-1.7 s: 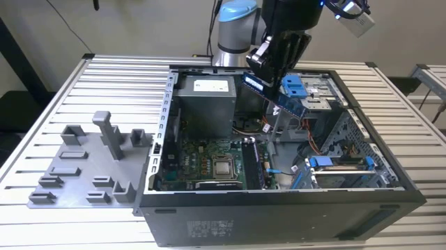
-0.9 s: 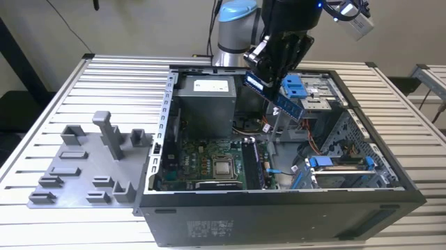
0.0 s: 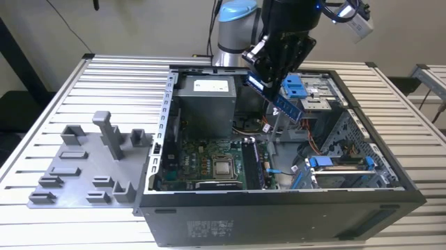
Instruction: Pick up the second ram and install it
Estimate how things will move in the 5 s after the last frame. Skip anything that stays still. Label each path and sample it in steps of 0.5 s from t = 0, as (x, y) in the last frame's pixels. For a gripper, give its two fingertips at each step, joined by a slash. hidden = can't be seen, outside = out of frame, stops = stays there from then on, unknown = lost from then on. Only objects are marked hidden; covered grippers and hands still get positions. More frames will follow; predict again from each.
RAM stick with white label: (275, 97) (275, 97) (275, 98) (274, 99) (274, 100) (273, 101) (273, 102) (273, 103) (272, 104) stops

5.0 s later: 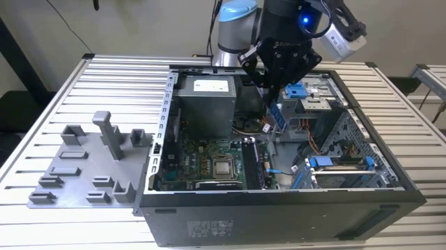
RAM stick with white label: (271, 107) (271, 108) (270, 109) (270, 110) (269, 111) (269, 113) (269, 114) (269, 115) (268, 117) stops
gripper: (270, 102)/(268, 102) (270, 103)/(268, 103) (270, 104)/(268, 105) (270, 106)/(268, 106) (270, 107)/(267, 107) (270, 107)/(267, 107) (270, 108)/(267, 108) (269, 110)/(267, 110) (270, 112)/(267, 112) (270, 115)/(268, 115) (269, 116)/(266, 116)

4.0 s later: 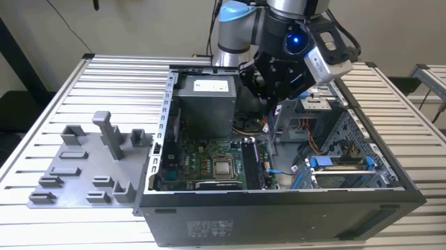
RAM stick with white label: (268, 117) (268, 118) (268, 120) (267, 121) (267, 122) (267, 124) (266, 125) stops

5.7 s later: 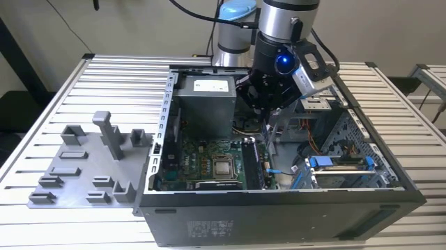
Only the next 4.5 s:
RAM stick with white label: (265, 129) (264, 131) (263, 134) (262, 136) (261, 139) (260, 140) (260, 142) (259, 144) (258, 146) (258, 147)
gripper: (264, 121)/(262, 121) (263, 123)/(261, 123) (262, 126)/(260, 126) (262, 129)/(260, 129) (261, 132)/(259, 132) (261, 134)/(259, 134) (260, 136)/(258, 136) (260, 138)/(258, 138) (259, 139)/(257, 139) (258, 141)/(256, 141)

